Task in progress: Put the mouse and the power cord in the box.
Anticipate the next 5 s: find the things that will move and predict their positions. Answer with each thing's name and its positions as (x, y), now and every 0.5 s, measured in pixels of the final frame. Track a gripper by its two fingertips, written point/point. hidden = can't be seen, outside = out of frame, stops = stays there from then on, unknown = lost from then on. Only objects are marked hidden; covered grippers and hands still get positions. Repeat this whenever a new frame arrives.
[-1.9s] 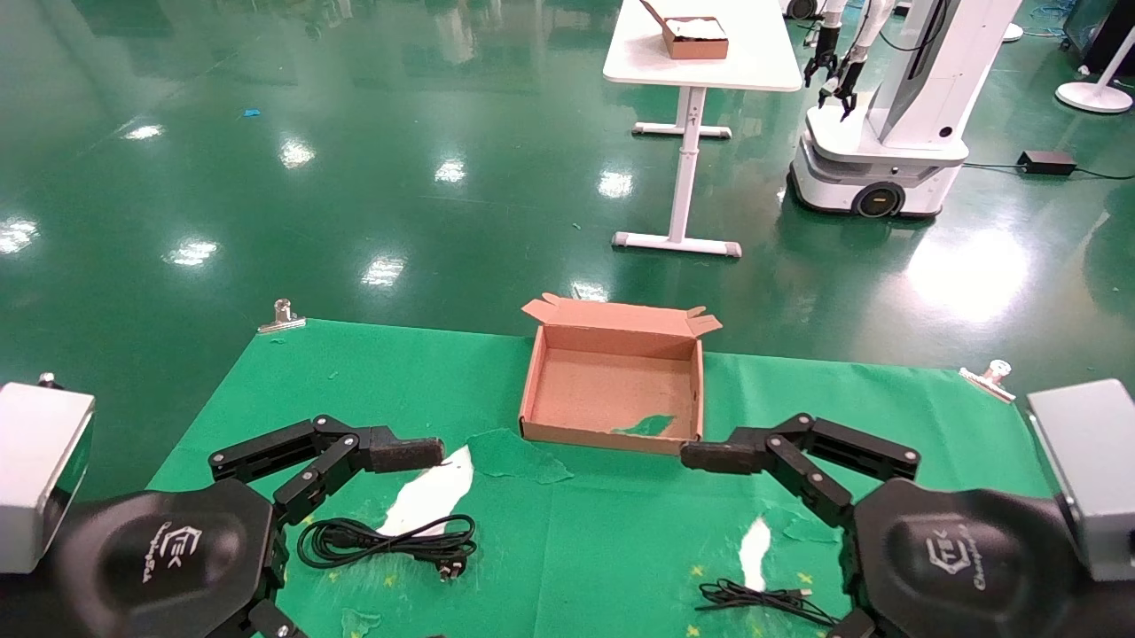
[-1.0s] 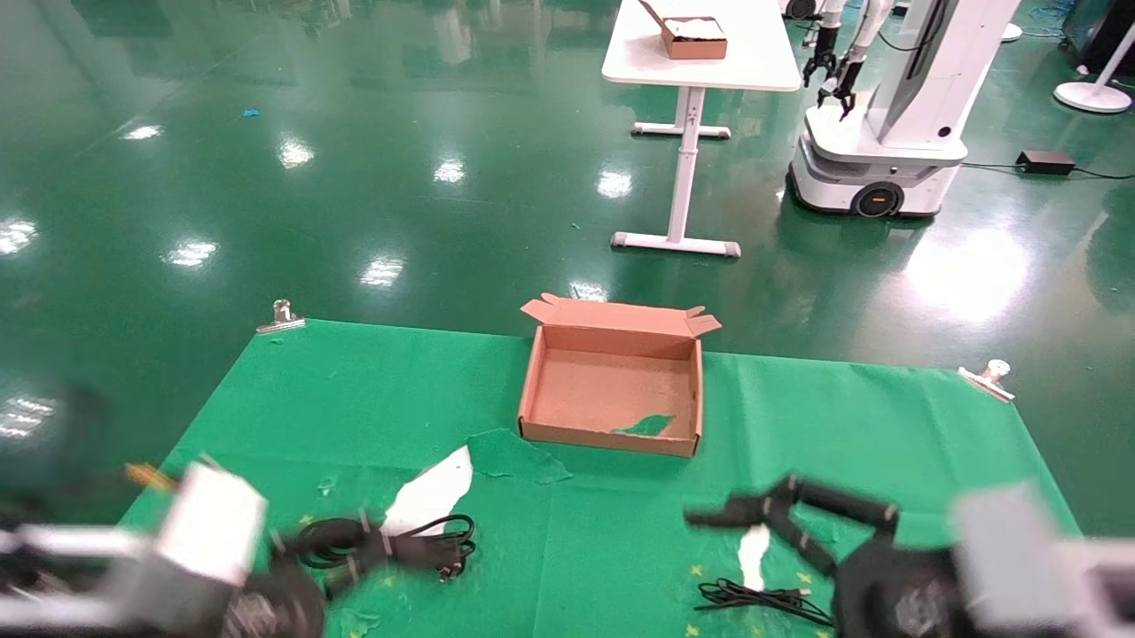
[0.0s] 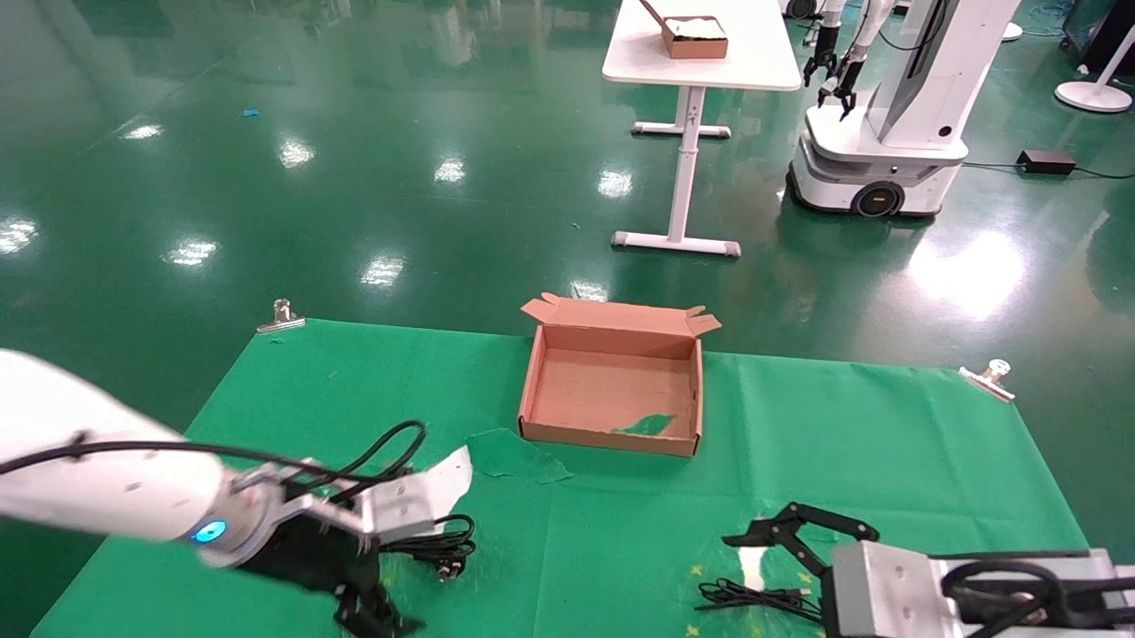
black coiled power cord: (387, 544) (387, 544) (387, 544) (387, 544) (387, 543) (387, 541) (384, 528) (383, 520) (452, 439) (575, 359) (607, 374)
black wired mouse: (920, 613) (920, 613) (920, 613) (920, 613) (920, 613) (920, 613) (918, 612) (915, 609) (897, 578) (881, 515) (884, 469)
robot's left gripper: (418, 615)/(416, 539) (398, 559)/(397, 492) (393, 553)/(393, 488) (393, 553)/(393, 488) (393, 553)/(392, 488) (394, 550)/(393, 490) (396, 541)/(396, 501) (397, 528)/(397, 513) (464, 439)/(464, 430) (589, 348)/(590, 338) (603, 358)/(605, 348)
robot's right gripper: outside/(735, 551) outside/(750, 548) outside/(779, 575) (777, 621)/(767, 543) (760, 596)/(752, 522) (758, 594)/(751, 523) (754, 586)/(749, 533) (749, 569)/(747, 546) (758, 487)/(758, 481) (825, 380)/(825, 375) (867, 355)/(868, 350)

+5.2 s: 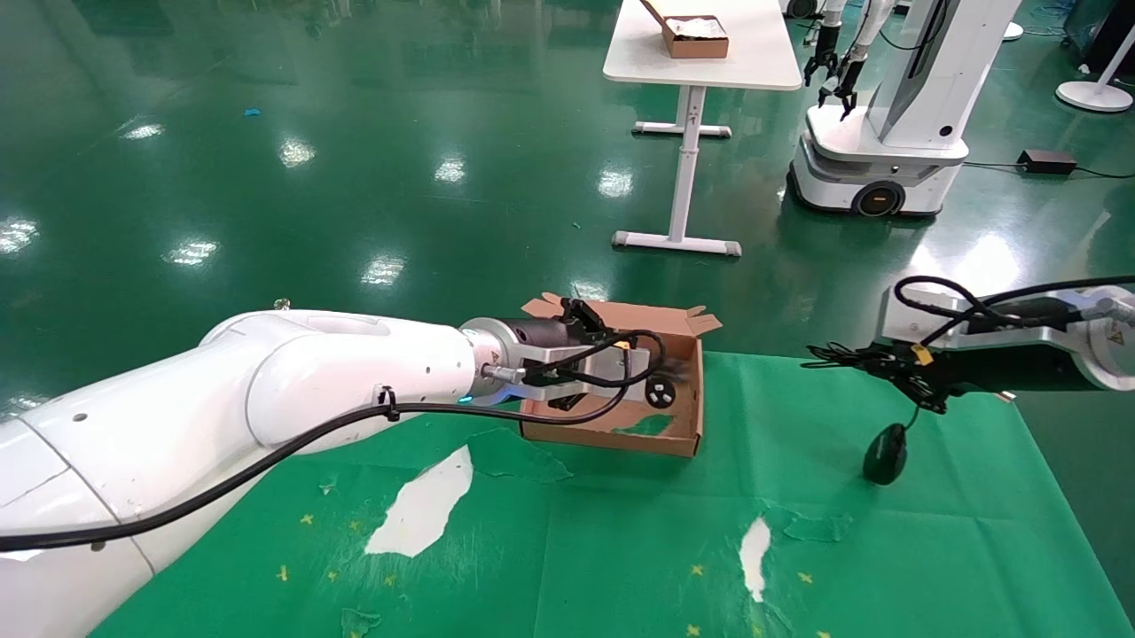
black coiled power cord: (605, 385) (598, 409) stops
black wired mouse: (885, 454) (814, 402) (705, 390) (620, 382) (633, 386) stops
robot's left gripper: (602, 359)/(605, 346) (502, 332)/(502, 303) (365, 345)/(358, 293) (362, 350)/(354, 289) (360, 350)/(353, 289) (361, 350)/(354, 289) (361, 351)/(354, 289) (368, 360)/(359, 299) (438, 452)/(420, 393) (505, 505)/(479, 443) (518, 520)/(492, 443)
robot's right gripper: (859, 347)/(860, 342) (789, 293)/(790, 289) (646, 262)/(647, 257) (605, 307)/(606, 303) (620, 328)/(620, 322) (615, 338)/(618, 316) (605, 379)/(622, 331) (608, 406)/(640, 340) (632, 450)/(665, 364) (680, 575)/(695, 437) (692, 610)/(701, 457)

